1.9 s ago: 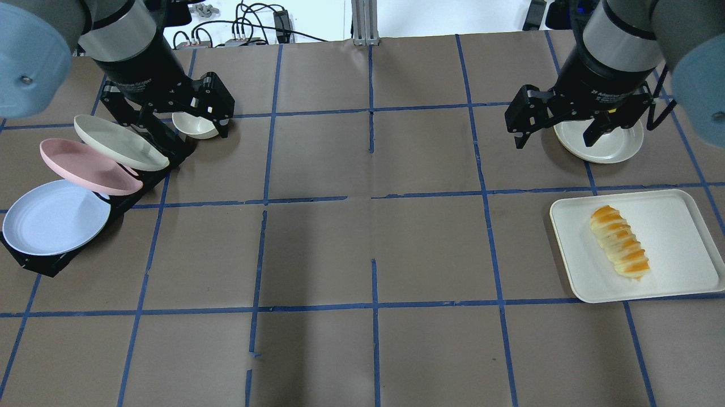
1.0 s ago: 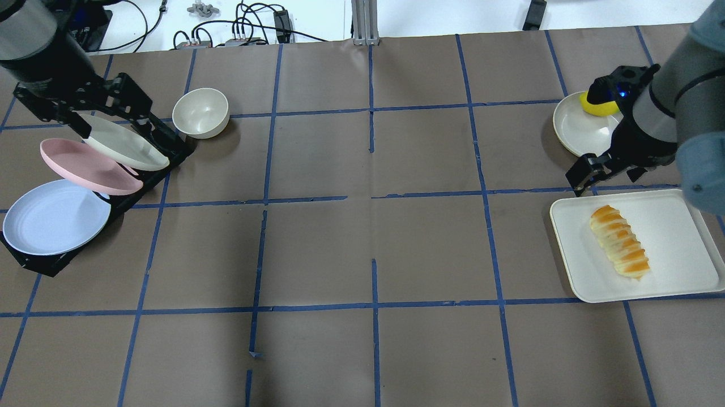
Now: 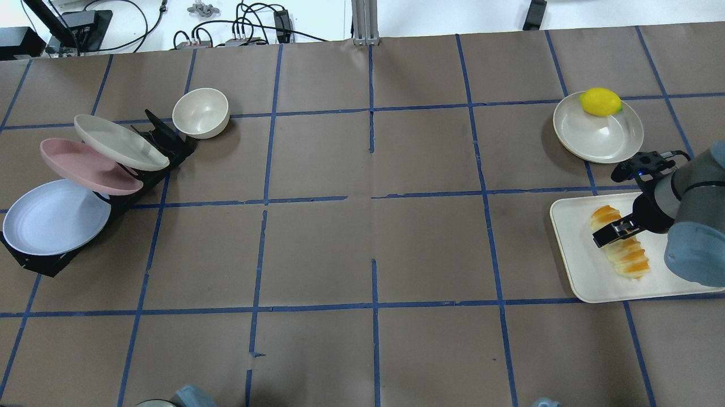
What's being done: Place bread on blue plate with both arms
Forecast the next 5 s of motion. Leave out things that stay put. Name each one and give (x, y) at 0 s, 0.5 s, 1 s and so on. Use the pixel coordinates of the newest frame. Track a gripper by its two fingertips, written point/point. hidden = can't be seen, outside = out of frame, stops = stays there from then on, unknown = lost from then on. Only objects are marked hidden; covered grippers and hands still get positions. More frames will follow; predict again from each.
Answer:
blue plate: (57, 217) (57, 217) (57, 217) (57, 217) (55, 217) (48, 217) (37, 216) (17, 214) (11, 210) (76, 187) (190, 175)
golden striped bread roll: (618, 241) (618, 241) (619, 241) (620, 242) (638, 232) (686, 215) (718, 192) (686, 177) (610, 183) (542, 173) (520, 163)
robot's left gripper: outside outside outside (2, 205)/(26, 209) (17, 210)/(30, 213) (18, 208)/(20, 208) outside outside outside (14, 163)/(16, 163) (144, 158)/(146, 158)
robot's right gripper: (598, 242)/(636, 228) (600, 241)/(636, 227) (599, 242)/(631, 230) (609, 240)/(617, 237) (626, 227)/(631, 226) (674, 212)/(680, 211) (720, 188)/outside (676, 168)/(685, 167) (599, 177)/(607, 176) (520, 155)/(528, 155) (511, 150)/(519, 149)

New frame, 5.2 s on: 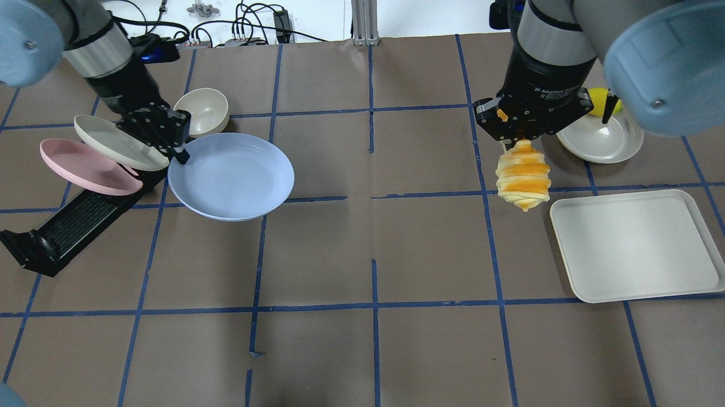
blue plate: (231, 176) (327, 188) (361, 193) (359, 197) stops
golden striped bread roll: (520, 162) (505, 169) (480, 166) (433, 177) (390, 192) (372, 198) stops
robot's left gripper: (184, 161)/(186, 161) (284, 173)/(286, 173) (323, 177)/(325, 177) (311, 154)/(336, 156) (280, 134)/(323, 137) (246, 123)/(293, 129) (196, 123)/(248, 126) (177, 122)/(233, 124) stops
robot's right gripper: (510, 150)/(518, 150) (497, 159)/(504, 159) (475, 156)/(482, 155) (430, 165)/(435, 165) (382, 184)/(387, 183) (368, 193)/(373, 192) (360, 188)/(365, 188) (348, 192)/(381, 190) (346, 175)/(387, 174) (391, 119)/(436, 121) (469, 97)/(522, 100)

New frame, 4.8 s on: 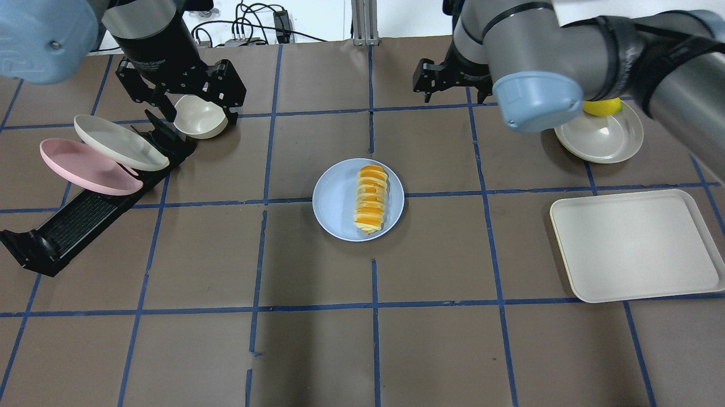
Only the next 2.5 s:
robot's right gripper: (429, 98)/(477, 100) (493, 111)/(551, 115) (509, 127)/(574, 131) (506, 113)/(570, 116) (507, 121)/(571, 124) (507, 121)/(572, 125)

